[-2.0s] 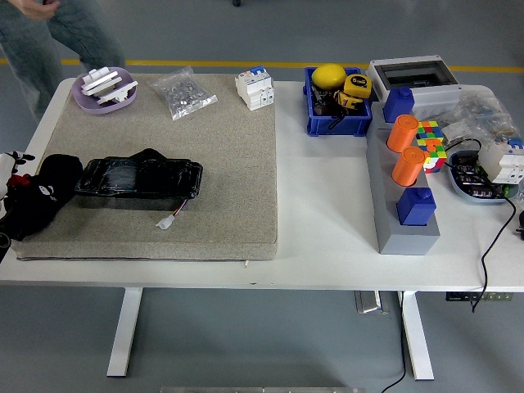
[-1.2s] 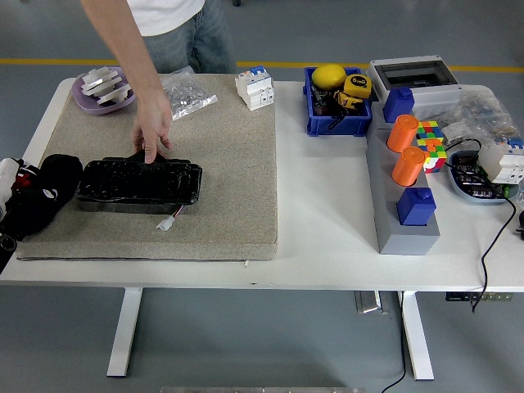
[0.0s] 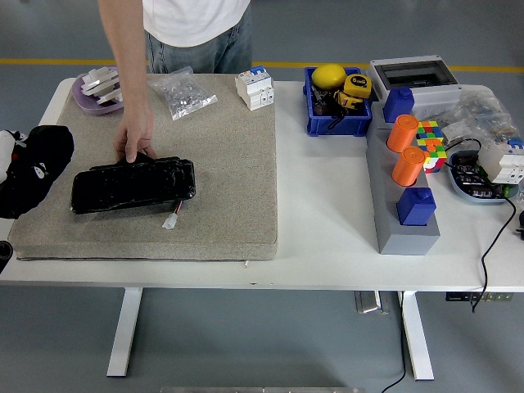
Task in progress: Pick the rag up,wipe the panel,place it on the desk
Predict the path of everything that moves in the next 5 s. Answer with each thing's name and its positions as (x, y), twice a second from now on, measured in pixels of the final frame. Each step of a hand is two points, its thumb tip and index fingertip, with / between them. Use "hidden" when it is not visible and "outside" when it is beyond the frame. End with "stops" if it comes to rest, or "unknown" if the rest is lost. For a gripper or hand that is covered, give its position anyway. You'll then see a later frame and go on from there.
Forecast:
black rag with red handle: (34, 171) (65, 187) (96, 187) (136, 182) (167, 182) (169, 180) (133, 180) (88, 183) (63, 186) (77, 184) (131, 179)
white and black robot hand: (22, 157)/(30, 143) (54, 172)/(62, 159) (85, 173)/(95, 160) (126, 169)/(137, 156) (158, 168)/(170, 156) (161, 167)/(173, 154) (124, 168)/(133, 154) (77, 172)/(85, 159) (51, 173)/(59, 160) (65, 172)/(73, 159) (120, 167)/(130, 154)

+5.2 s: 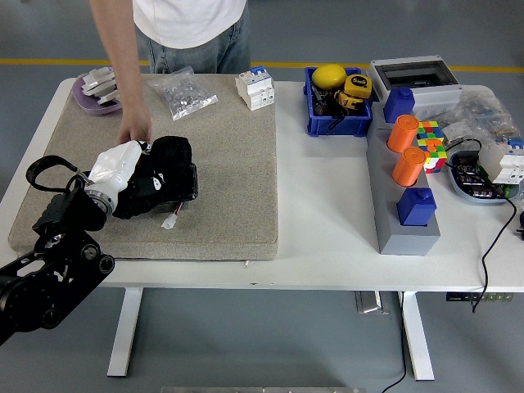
black rag with red handle: (152, 177) (180, 177) (166, 177) (132, 179) (94, 182) (75, 186) (100, 183) (143, 178) (175, 181) (173, 181) (139, 180)
white and black robot hand: (142, 165)/(152, 151) (171, 165)/(183, 151) (157, 166)/(166, 153) (121, 169)/(129, 155) (81, 173)/(88, 159) (63, 176)/(70, 162) (88, 172)/(96, 159) (132, 168)/(141, 155) (166, 169)/(176, 156) (163, 170)/(172, 157) (127, 171)/(135, 158)

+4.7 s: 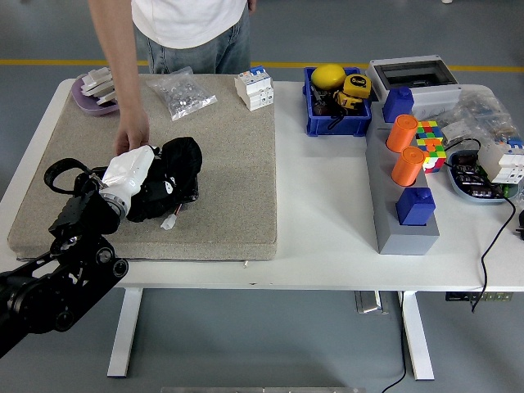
black rag with red handle: (165, 179) (122, 181) (82, 186) (44, 195) (34, 189) (39, 194) (39, 200) stops
white and black robot hand: (154, 169)/(162, 156) (110, 172)/(116, 159) (70, 177)/(75, 164) (30, 184)/(36, 170) (20, 178)/(25, 164) (25, 183)/(32, 169) (27, 187)/(35, 175) (29, 187)/(35, 175) (49, 170)/(32, 141) (52, 116)/(25, 93) (64, 99)/(54, 87)
human hand on the right: (250, 9)/(251, 14) (249, 9)/(250, 14) (246, 7)/(246, 12) (233, 18)/(238, 22) (199, 37)/(206, 38) (16, 45)/(25, 44) outside outside outside outside outside

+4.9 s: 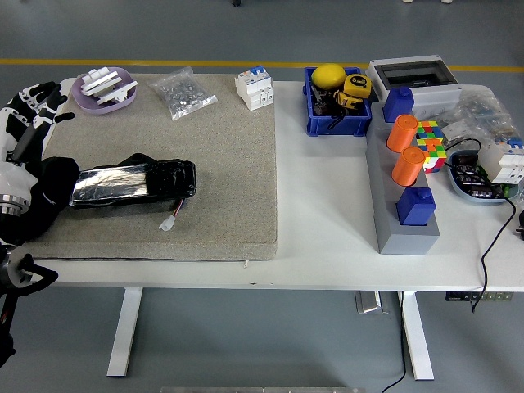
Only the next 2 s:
white and black robot hand: (65, 97)/(56, 84) (56, 106)/(49, 102) (55, 122)/(47, 118) (51, 160)/(45, 135) (52, 160)/(48, 137)

